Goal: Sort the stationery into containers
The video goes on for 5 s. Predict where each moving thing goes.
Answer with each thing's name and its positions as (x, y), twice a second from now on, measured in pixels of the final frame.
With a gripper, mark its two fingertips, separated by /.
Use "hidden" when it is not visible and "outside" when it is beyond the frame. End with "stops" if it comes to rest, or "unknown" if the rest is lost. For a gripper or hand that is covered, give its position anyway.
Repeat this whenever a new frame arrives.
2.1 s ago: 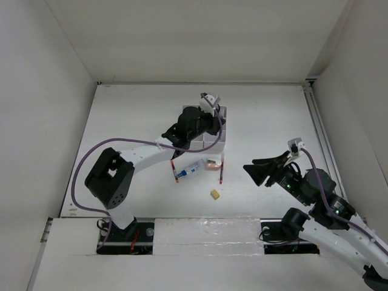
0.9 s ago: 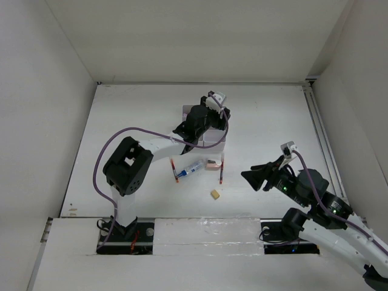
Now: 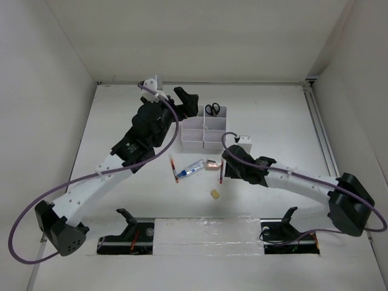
red pen: (222, 169) (221, 169) (220, 168) (225, 170) (224, 163) (222, 154) (217, 142) (210, 118) (212, 118) (212, 118) hidden
clear glue bottle with blue cap: (192, 169) (190, 169) (186, 168) (179, 164) stops
robot's left gripper: (174, 99)/(197, 95) (168, 122)/(190, 118) (167, 124)/(189, 119) (180, 127)/(201, 125) (206, 137)/(221, 141) (219, 142)/(227, 145) (221, 136)/(222, 136) (209, 108)/(210, 108) (206, 105)/(207, 104) (209, 111)/(216, 109) (194, 105)/(214, 97)
robot's right gripper: (226, 170)/(235, 170) (218, 172)/(225, 172) (219, 171)/(220, 171) (227, 172)/(229, 173) (227, 161)/(228, 161) (222, 158)/(223, 158) (220, 159)/(235, 156) (239, 164)/(253, 163) (243, 166)/(257, 165) (243, 167)/(257, 166) (236, 169)/(253, 167)

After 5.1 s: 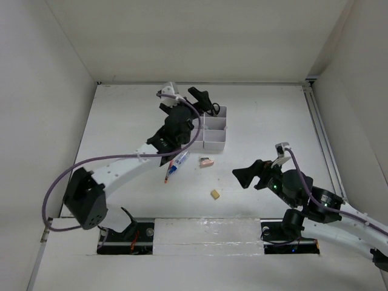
orange pen: (169, 170) (169, 170) (169, 170) (169, 170) (169, 170) hidden hidden (172, 169) (174, 168) (176, 164) (182, 165)
clear glue bottle with blue cap: (179, 164) (179, 164) (179, 164) (180, 163) (180, 162) (181, 162) (185, 164) (188, 167) stops
robot's left gripper: (185, 101)/(205, 92) (162, 140)/(181, 131) (159, 164)/(176, 157) (159, 170)/(175, 164) (158, 171)/(173, 163) (156, 171)/(171, 163) (158, 171)/(174, 164) (165, 169)/(173, 166) (174, 168)/(175, 167) (174, 167)/(175, 167) (180, 162)/(181, 162)
robot's right gripper: (233, 170)/(249, 167) (215, 173)/(232, 169) (212, 174)/(229, 169) (211, 174)/(228, 168) (211, 174)/(228, 169) (211, 174)/(227, 169) (211, 175)/(227, 169) (210, 175)/(227, 169) (212, 173)/(228, 168) (213, 173)/(229, 167) (199, 162)/(216, 158)

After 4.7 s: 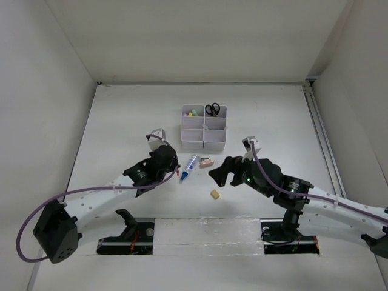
orange pen: (176, 162) (185, 166) (189, 167) (200, 144) (213, 122) (217, 117) (214, 123) (213, 127) stops
robot's left gripper: (175, 158)/(176, 158) (185, 164)/(185, 164) (188, 166)/(189, 166) (179, 161)/(194, 168) (174, 159)/(190, 166) (175, 162)/(191, 169) (176, 162)/(191, 169) (175, 164)/(192, 170) (178, 166)/(196, 170) (174, 161)/(193, 162) (163, 157)/(183, 152)
robot's right gripper: (209, 171)/(226, 167) (188, 154)/(205, 150) (185, 157)/(187, 156) (186, 155)/(187, 154) (212, 112)/(213, 112) (215, 104)/(216, 103) (209, 114)/(219, 107) (208, 113)/(227, 103) (227, 132)/(246, 125) (219, 148)/(238, 142) (213, 182)/(229, 177)

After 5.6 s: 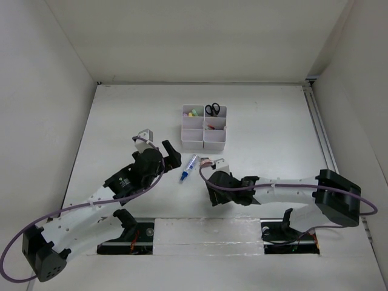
robot's left gripper: (159, 161)/(179, 154) (158, 161)/(178, 154) (158, 161)/(178, 155) (159, 161)/(179, 155) (159, 165)/(179, 159) (161, 166)/(181, 161) (162, 167)/(182, 162) (163, 166)/(182, 162) (163, 167)/(183, 162) (164, 167)/(183, 163) (167, 170)/(187, 167)
robot's right gripper: (211, 198)/(223, 193) (210, 193)/(215, 191) (213, 197)/(218, 195) (210, 185)/(214, 184) (208, 139)/(212, 138) (213, 138)/(217, 136) (214, 138)/(217, 136) (215, 139)/(218, 137) (213, 140)/(221, 136) (201, 140)/(213, 132) (207, 148)/(225, 140)

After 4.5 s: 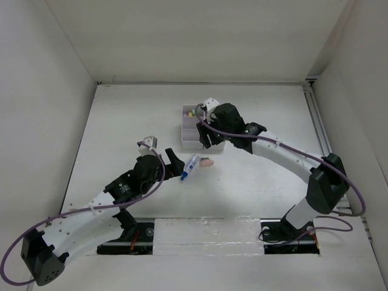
clear glue bottle with blue cap: (190, 168) (190, 168) (190, 168) (190, 168) (190, 168) (190, 168) (190, 168) (189, 168) (188, 166) (185, 167) (174, 175)
robot's left gripper: (164, 167)/(183, 163) (167, 170)/(187, 167) (170, 172)/(189, 169) (164, 171)/(184, 163) (151, 171)/(168, 159) (145, 169)/(162, 156) (143, 169)/(158, 157) (142, 170)/(159, 158) (141, 169)/(157, 157) (140, 169)/(156, 157) (136, 170)/(150, 157)
robot's right gripper: (201, 140)/(213, 132) (207, 148)/(225, 140) (211, 155)/(230, 147) (203, 169)/(219, 157) (197, 172)/(205, 151) (194, 166)/(194, 144) (193, 171)/(187, 151) (194, 169)/(187, 150) (194, 170)/(188, 154) (189, 169)/(186, 162) (184, 182)/(182, 175)

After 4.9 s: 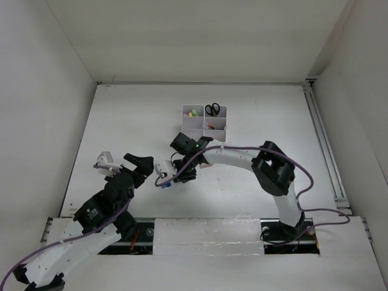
clear glue bottle with blue cap: (175, 180) (175, 151) (196, 137) (203, 139) (196, 143) (195, 139) hidden hidden hidden hidden hidden
robot's left gripper: (137, 170)/(151, 157) (142, 157)/(156, 149) (173, 139)/(190, 142) (190, 139)/(204, 147) (198, 137)/(207, 143) (204, 137)/(208, 139) (193, 117)/(198, 117) (191, 108)/(196, 108) (193, 106)/(198, 106) stops
robot's right gripper: (183, 182)/(181, 176) (177, 155)/(179, 147) (198, 149)/(204, 144) (203, 152)/(209, 148) (197, 160)/(201, 154) (200, 156)/(214, 144) (231, 154)/(250, 150) (237, 160)/(256, 158) (239, 158)/(259, 157) stops

